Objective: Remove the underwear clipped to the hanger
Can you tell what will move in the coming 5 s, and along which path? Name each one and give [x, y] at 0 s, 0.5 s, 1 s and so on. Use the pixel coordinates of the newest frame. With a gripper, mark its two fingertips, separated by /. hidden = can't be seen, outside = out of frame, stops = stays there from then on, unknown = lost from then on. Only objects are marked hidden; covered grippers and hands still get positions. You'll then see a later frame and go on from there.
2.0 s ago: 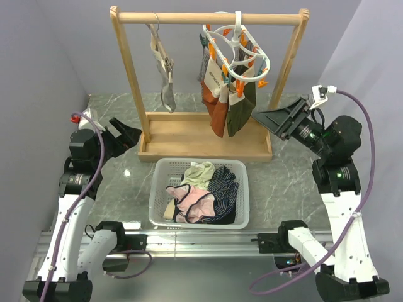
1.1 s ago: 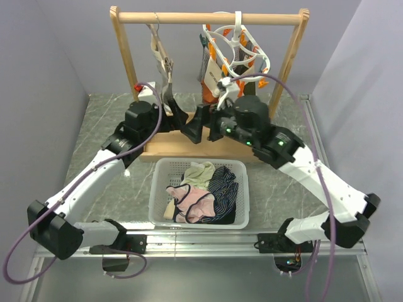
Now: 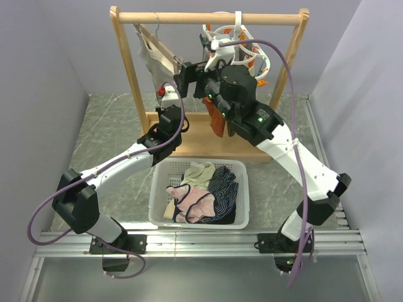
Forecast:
gray underwear: [161, 72] [165, 73] [165, 73] [165, 75] [165, 85] [163, 90] [155, 100] [132, 110] [140, 110] [146, 111] [155, 107]
olive green underwear: [241, 103] [241, 103] [241, 103] [241, 103] [241, 103] [242, 102] [246, 101] [255, 99] stops
rust orange underwear: [216, 96] [216, 96] [216, 96] [216, 96] [216, 96] [216, 96] [219, 96] [227, 99] stops
gray striped underwear: [211, 65] [211, 65] [211, 65] [211, 65] [211, 65] [211, 65] [207, 67] [200, 77] [203, 77] [202, 78] [200, 80]
robot's left gripper: [170, 110]/[170, 110] [169, 108]/[169, 108] [170, 108]/[170, 108] [171, 108]/[171, 108] [172, 115]/[172, 115] [173, 117]/[173, 117] [161, 122]/[161, 122] [128, 118]/[128, 118] [140, 123]/[140, 123] [162, 135]/[162, 135] [175, 132]/[175, 132]
robot's right gripper: [175, 76]/[202, 69] [164, 58]/[189, 50] [163, 65]/[182, 57] [173, 62]/[178, 60] [170, 67]/[194, 60] [208, 74]/[230, 70] [194, 92]/[211, 89] [176, 96]/[191, 95] [184, 96]/[199, 93] [168, 118]/[190, 108] [179, 156]/[202, 139]

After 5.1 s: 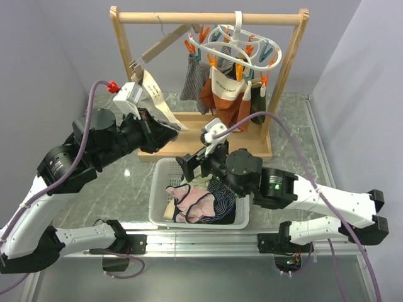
gray underwear: [156, 107] [162, 106] [165, 106] [169, 107] [173, 109] [176, 109] [179, 116] [189, 143] [191, 153] [196, 176] [189, 188]
robot's left gripper: [176, 132]/[176, 132] [181, 134]/[181, 134] [150, 126]/[169, 126] [80, 103]/[103, 95] [113, 85]/[142, 84] [125, 74]/[150, 82] [140, 69]/[158, 74] [148, 67]/[150, 67] [127, 65]/[151, 69] [91, 93]/[117, 88] [106, 110]/[129, 107]
robot's right gripper: [177, 156]/[200, 138] [162, 137]/[182, 127] [177, 126]/[177, 126] [184, 124]/[184, 124] [183, 130]/[183, 130] [191, 125]/[191, 125] [190, 128]/[190, 127] [191, 127]/[191, 127] [195, 134]/[195, 134] [195, 152]/[195, 152] [192, 161]/[214, 151]

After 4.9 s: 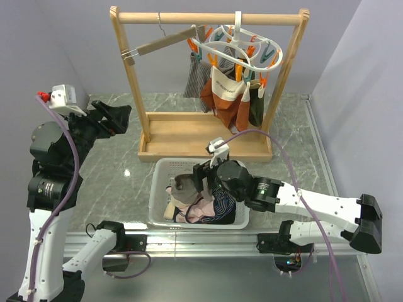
wooden clip hanger: [164, 42] [164, 42] [164, 42] [165, 40] [168, 39] [169, 39] [171, 39] [171, 39] [179, 32] [188, 33] [186, 30]
olive green underwear: [255, 99] [256, 98] [259, 95] [260, 94] [257, 94] [256, 95] [256, 94] [254, 94] [253, 93] [252, 96] [240, 95]
rust orange underwear: [227, 99] [227, 99] [233, 99] [232, 99] [229, 98] [227, 98] [227, 98] [225, 97] [224, 96] [226, 95] [215, 91]
gray striped underwear: [201, 79] [201, 79] [201, 84] [201, 82] [201, 79] [201, 79] [200, 78] [197, 78] [199, 76] [205, 71] [199, 65]
robot's left gripper: [105, 109]/[129, 106] [115, 105]/[136, 100] [134, 86]/[154, 80] [155, 64]/[176, 58] [169, 51]/[188, 44] [193, 51]/[210, 45] [168, 69]/[168, 69] [129, 72]/[129, 72] [152, 44]/[152, 44] [161, 32]/[161, 32] [161, 27]/[163, 23]
robot's right gripper: [191, 174]/[210, 163] [209, 84]/[235, 84] [235, 52]/[263, 52] [240, 53]/[266, 52] [235, 56]/[261, 52] [233, 57]/[258, 52] [232, 62]/[257, 57] [230, 65]/[254, 59] [230, 67]/[254, 61] [248, 78]/[274, 76] [241, 80]/[265, 74]

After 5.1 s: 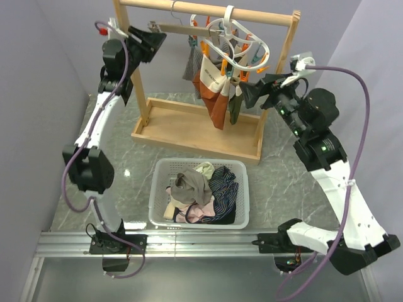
wooden clip hanger: [185, 30] [180, 30] [179, 30] [178, 29] [177, 30] [172, 28] [165, 27] [160, 30] stops
white plastic peg hanger: [230, 43] [229, 43] [230, 42] [230, 41] [229, 40] [226, 40] stops
gray striped underwear: [198, 64] [199, 66] [200, 65] [200, 65] [201, 65] [191, 63] [187, 66] [200, 65] [197, 64] stops
robot's left gripper: [160, 42]/[164, 34] [131, 57]/[141, 47] [132, 81]/[144, 71] [130, 83]/[142, 73] [130, 85]/[143, 75] [132, 87]/[144, 77] [130, 87]/[142, 78] [133, 88]/[145, 79] [166, 88]/[180, 87] [211, 102]/[224, 109] [232, 111]/[247, 117]
robot's right gripper: [241, 81]/[266, 74] [226, 46]/[250, 37] [205, 41]/[226, 34] [206, 34]/[227, 29] [204, 35]/[223, 31] [195, 34]/[210, 30] [186, 33]/[196, 27] [199, 49]/[212, 43] [238, 83]/[259, 74] [238, 105]/[260, 102] [252, 107]/[276, 109]

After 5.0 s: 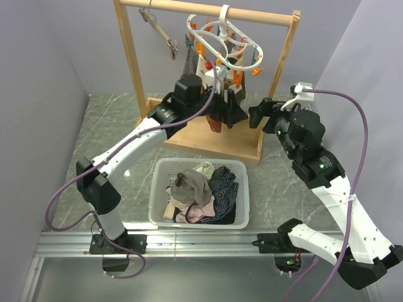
olive green underwear: [237, 96] [236, 96] [238, 97] [241, 98] [240, 99] [237, 96] [241, 95] [241, 96] [243, 97] [245, 99] [247, 99]
robot's left gripper: [232, 110]/[247, 116] [223, 106]/[238, 110] [245, 114]/[246, 115] [247, 110]/[248, 111] [244, 110]/[246, 110] [241, 101]/[242, 101] [247, 99]/[247, 99] [250, 100]/[250, 100] [239, 103]/[256, 102] [206, 78]/[226, 77] [218, 83]/[236, 83]
robot's right gripper: [251, 107]/[275, 109] [252, 99]/[276, 101] [243, 82]/[265, 84] [237, 75]/[260, 76] [237, 85]/[258, 86] [254, 114]/[276, 112] [236, 123]/[257, 118] [239, 113]/[260, 112] [252, 108]/[252, 108] [255, 109]/[255, 109] [257, 111]/[257, 111]

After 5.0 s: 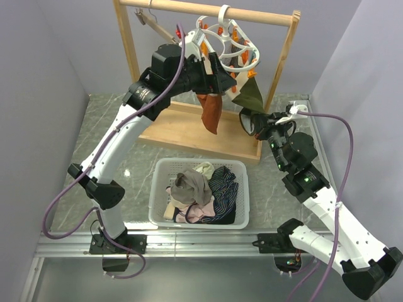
olive green underwear: [247, 99] [246, 100] [245, 100] [244, 101] [243, 103] [239, 103] [226, 103] stops
robot's left gripper: [217, 83]/[236, 82] [228, 84]/[247, 85] [223, 83]/[241, 84] [236, 76]/[240, 76] [223, 82]/[243, 83] [204, 93]/[225, 94] [190, 109]/[211, 107] [199, 116]/[218, 111] [188, 118]/[205, 109] [207, 139]/[225, 147] [206, 123]/[228, 134]
robot's right gripper: [257, 111]/[257, 111] [253, 113]/[253, 113] [252, 114]/[252, 114] [252, 115]/[252, 115] [253, 114]/[253, 114] [244, 115]/[244, 115] [217, 119]/[217, 119] [212, 120]/[212, 120] [215, 117]/[215, 117] [215, 112]/[215, 112] [214, 111]/[214, 111]

